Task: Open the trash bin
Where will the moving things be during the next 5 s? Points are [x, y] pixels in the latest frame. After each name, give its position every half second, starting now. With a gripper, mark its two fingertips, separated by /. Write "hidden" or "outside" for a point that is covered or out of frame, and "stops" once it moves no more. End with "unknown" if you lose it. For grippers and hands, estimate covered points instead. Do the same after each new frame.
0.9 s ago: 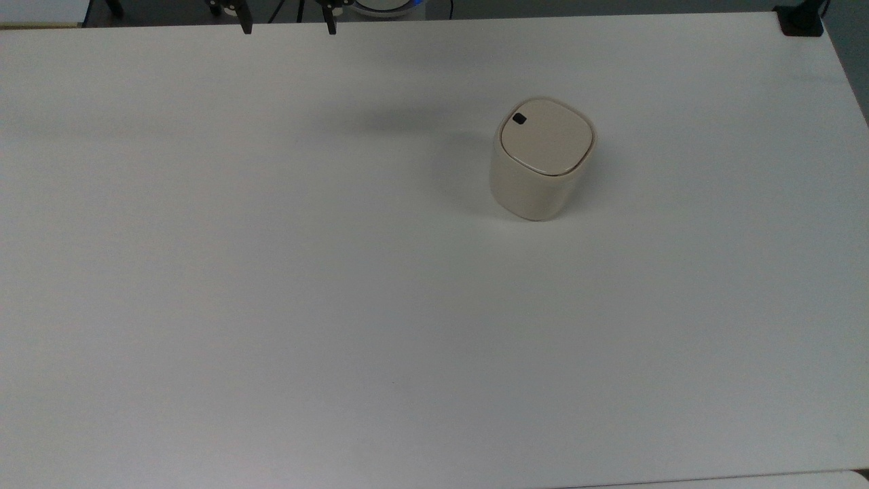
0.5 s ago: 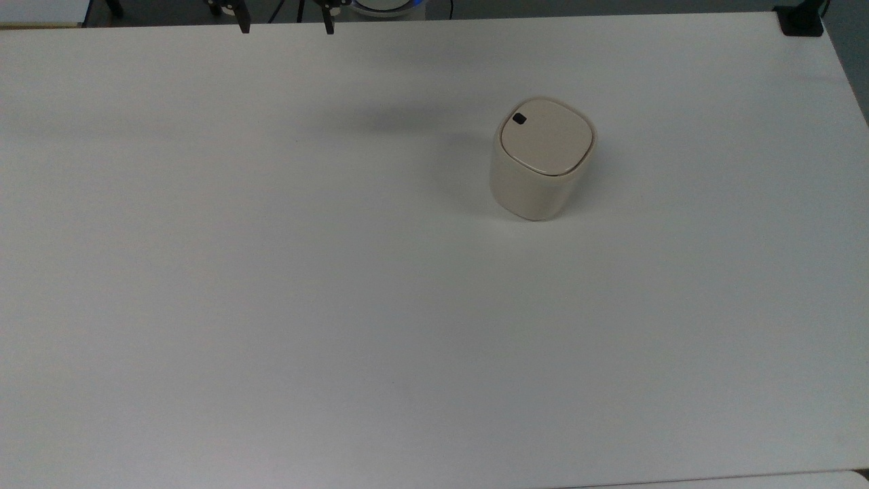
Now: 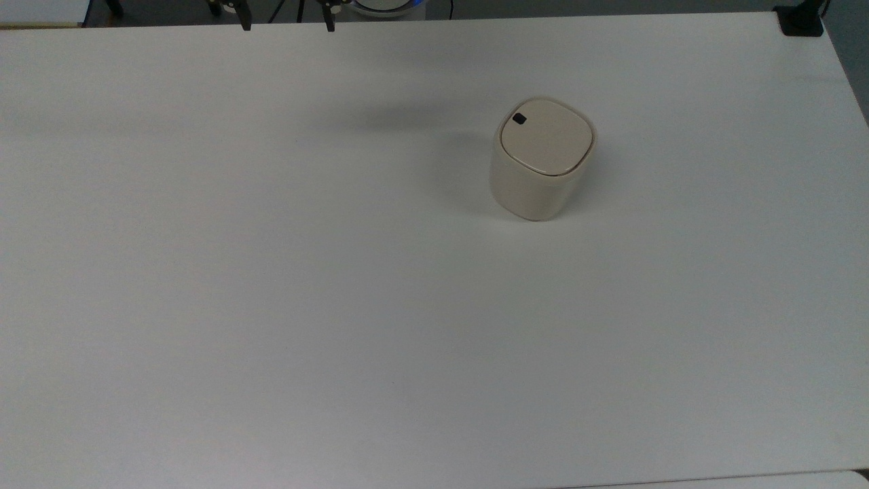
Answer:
beige trash bin lid: [547, 136] [547, 136] [547, 136] [547, 136] [547, 136] [547, 136] [547, 136] [550, 135] [571, 130] [581, 128] [581, 128]
gripper: [252, 25]/[328, 26] [254, 23]/[330, 25] [271, 31]/[321, 32] [304, 40]/[314, 40] [386, 63]/[392, 61] [481, 90]/[485, 88] [509, 114]/[512, 112] [514, 125]/[517, 123] [499, 104]/[502, 102] [372, 58]/[385, 54] [230, 11]/[305, 11]

